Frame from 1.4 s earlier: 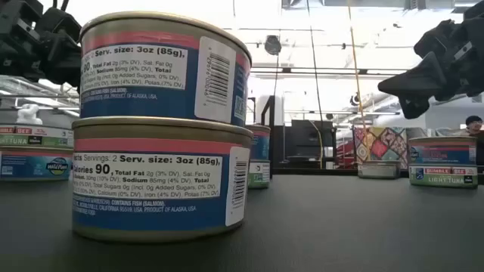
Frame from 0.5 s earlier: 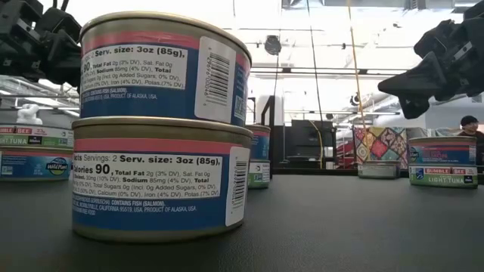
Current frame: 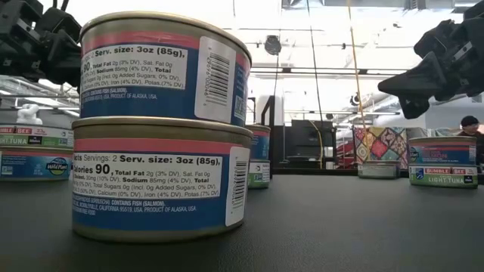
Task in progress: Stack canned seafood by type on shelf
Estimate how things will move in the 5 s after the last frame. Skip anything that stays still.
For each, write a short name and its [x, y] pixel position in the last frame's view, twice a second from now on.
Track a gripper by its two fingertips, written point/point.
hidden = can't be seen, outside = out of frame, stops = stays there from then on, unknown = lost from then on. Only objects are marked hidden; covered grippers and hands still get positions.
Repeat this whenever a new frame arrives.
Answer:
left gripper: [107, 85]/[104, 86] [107, 85]/[104, 86] [107, 85]/[104, 86] [107, 85]/[104, 86] [111, 81]/[108, 83] [118, 70]/[115, 72] [131, 46]/[126, 55] [151, 43]/[138, 57] [171, 74]/[152, 86] [177, 95]/[154, 106] [178, 103]/[153, 114]
right gripper: [378, 85]/[378, 88] [378, 85]/[378, 88] [378, 85]/[378, 88] [378, 85]/[378, 88] [374, 72]/[374, 75] [372, 53]/[372, 56] [361, 40]/[360, 49] [304, 16]/[303, 33] [261, 55]/[270, 72] [255, 101]/[276, 119] [252, 121]/[275, 138]

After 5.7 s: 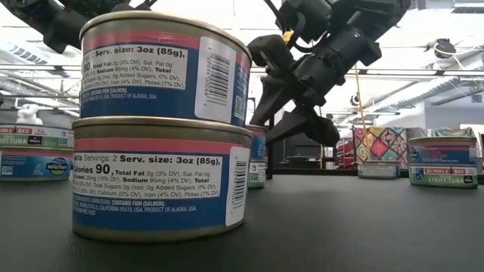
blue and pink salmon can: [237, 143] [237, 143] [236, 143] [235, 143] [235, 143] [235, 144] [235, 144] [236, 140] [235, 138] [231, 134] [227, 132]
left gripper: [178, 106]/[153, 116] [176, 112]/[151, 122] [175, 118]/[149, 127] [174, 125]/[147, 133] [153, 131]/[127, 139] [157, 138]/[132, 144] [162, 139]/[141, 145] [163, 135]/[145, 141] [164, 128]/[145, 134] [166, 121]/[147, 127] [175, 123]/[156, 128]
right gripper: [246, 132]/[263, 145] [246, 133]/[260, 142] [246, 134]/[257, 139] [247, 134]/[254, 136] [247, 134]/[254, 136] [247, 135]/[254, 137] [247, 135]/[254, 137] [244, 131]/[251, 133] [241, 126]/[247, 128] [237, 120]/[243, 122] [233, 119]/[239, 120]

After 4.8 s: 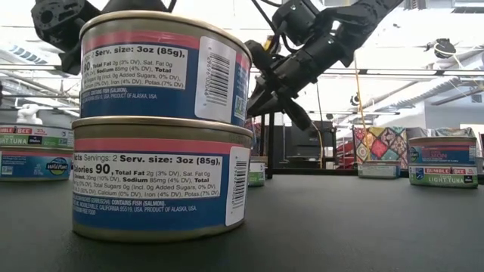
green and white tuna can: [237, 174] [237, 174] [237, 174] [237, 174] [237, 174] [237, 174] [237, 174] [237, 174] [236, 170] [233, 167] [230, 163]
left gripper: [169, 121]/[151, 127] [185, 125]/[163, 130] [195, 131]/[169, 134] [195, 118]/[167, 121] [195, 106]/[166, 109] [198, 117]/[169, 120] [202, 132]/[173, 135] [204, 138]/[175, 141] stops
right gripper: [234, 119]/[240, 120] [231, 119]/[237, 120] [212, 132]/[226, 135] [216, 133]/[233, 137] [219, 134]/[240, 139] [231, 148]/[250, 153] [262, 154]/[270, 158] [270, 158]/[276, 161] [257, 152]/[265, 156] [246, 149]/[258, 159] [237, 148]/[253, 164]

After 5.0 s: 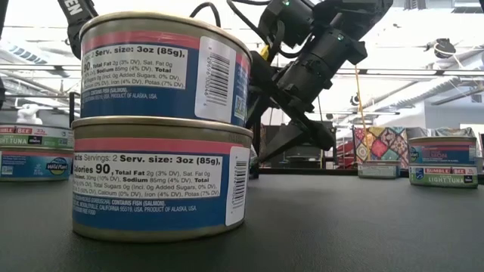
left gripper: [206, 139]/[172, 142] [193, 135]/[161, 139] [180, 130]/[150, 136] [179, 140]/[149, 145] [186, 156]/[156, 160] [192, 160]/[162, 165] [190, 162]/[164, 166] stops
right gripper: [237, 148]/[253, 164] [227, 147]/[244, 161] [218, 145]/[235, 158] [213, 136]/[234, 152] [213, 128]/[238, 148] [216, 140]/[241, 160] [215, 140]/[241, 160] [213, 140]/[238, 158] [212, 147]/[234, 164] [211, 154]/[231, 170] [209, 159]/[227, 174]

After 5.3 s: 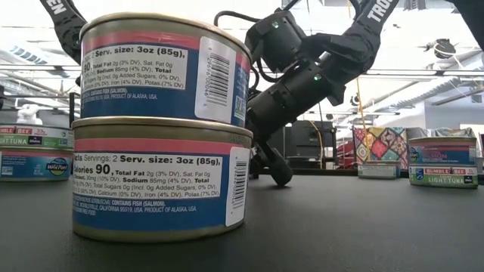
left gripper: [189, 162]/[166, 166] [189, 161]/[166, 165] [183, 141]/[160, 145] [172, 108]/[150, 113] [167, 99]/[142, 104] [159, 103]/[133, 108] [154, 107]/[128, 111] stops
right gripper: [206, 159]/[222, 174] [205, 159]/[219, 173] [197, 138]/[211, 151] [185, 102]/[199, 114] [176, 87]/[195, 95] [178, 102]/[199, 107] [181, 113]/[202, 117] [181, 117]/[203, 121] stops

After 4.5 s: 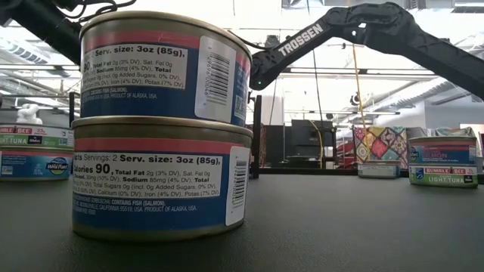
left gripper: [153, 110]/[126, 113] [153, 110]/[126, 113] [153, 109]/[126, 113] [155, 108]/[124, 113] [156, 108]/[123, 112] [154, 104]/[122, 108] [146, 91]/[116, 97] [141, 78]/[115, 87] [168, 97]/[143, 103] [186, 111]/[162, 117] [197, 121]/[172, 125]
right gripper: [181, 117]/[203, 121] [181, 117]/[205, 121] [179, 113]/[206, 117] [177, 107]/[207, 111] [176, 108]/[206, 111] [171, 96]/[202, 101] [177, 59]/[209, 68] [219, 28]/[243, 38] [278, 50]/[280, 54] [289, 55]/[290, 58] [288, 55]/[290, 59]

